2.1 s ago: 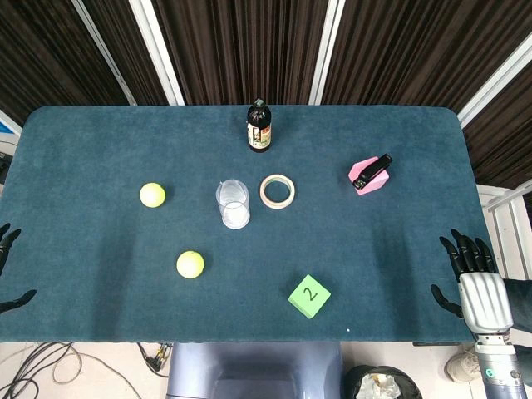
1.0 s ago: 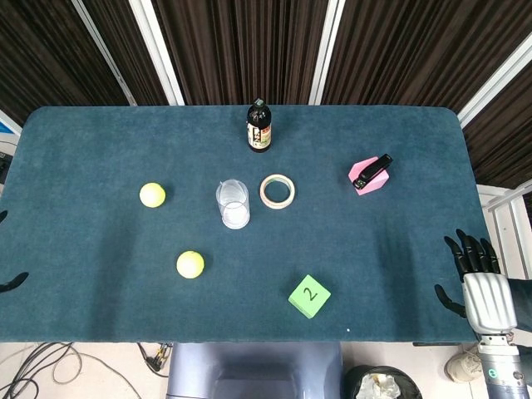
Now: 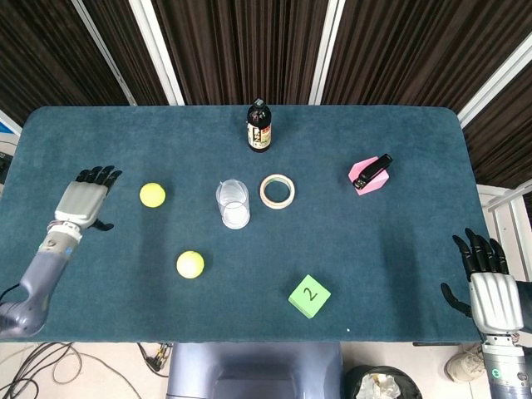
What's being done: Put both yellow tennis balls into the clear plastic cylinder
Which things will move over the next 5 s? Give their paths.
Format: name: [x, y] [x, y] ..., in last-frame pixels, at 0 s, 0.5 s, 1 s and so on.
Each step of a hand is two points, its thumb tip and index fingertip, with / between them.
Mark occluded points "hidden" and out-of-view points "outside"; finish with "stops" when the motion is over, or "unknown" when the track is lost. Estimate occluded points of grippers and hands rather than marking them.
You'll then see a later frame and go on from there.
yellow tennis ball: [152, 195] [152, 195] [152, 195] [151, 195] [154, 195] [178, 186] [210, 180] [223, 186] [233, 205] stops
left robot hand: [114, 225]/[122, 171] [145, 216]/[156, 165] [157, 217]/[167, 174] [159, 213]/[166, 179] [164, 206]/[168, 179] [188, 198]/[195, 169] [220, 193]/[228, 162] [233, 198]/[242, 169] [235, 210]/[248, 170] [224, 218]/[240, 172] [167, 246]/[188, 197]
right robot hand: [442, 283]/[453, 236] [446, 283]/[456, 235] [446, 283]/[458, 235] [447, 282]/[460, 235] [449, 281]/[463, 233] [451, 280]/[466, 233] stops

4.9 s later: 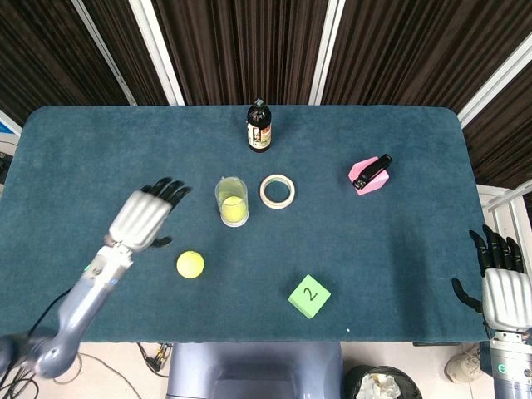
yellow tennis ball: [190, 264] [190, 264] [190, 264] [190, 266] [189, 268] [188, 259] [196, 227] [211, 195] [220, 178] [230, 190] [230, 195]
left robot hand: [171, 239]/[191, 189] [150, 274]/[174, 229] [173, 287]/[199, 245] [185, 287]/[209, 251] [189, 284]/[207, 256] [190, 274]/[204, 247] [201, 243]/[212, 214] [217, 209]/[227, 179] [227, 193]/[235, 160] [234, 204]/[246, 171] [234, 208]/[248, 175]

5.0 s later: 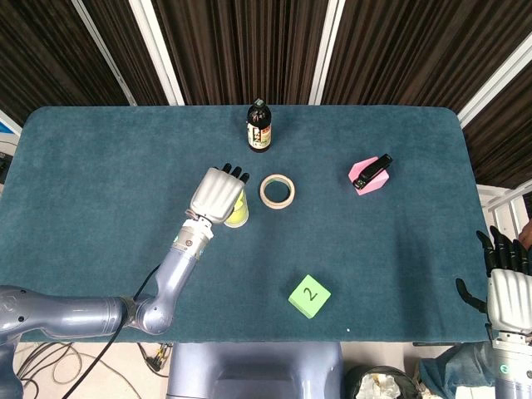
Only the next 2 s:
left robot hand: [234, 208]/[248, 175] [231, 207]/[247, 168] [217, 201]/[231, 160] [166, 221]/[174, 172] [120, 253]/[121, 197]

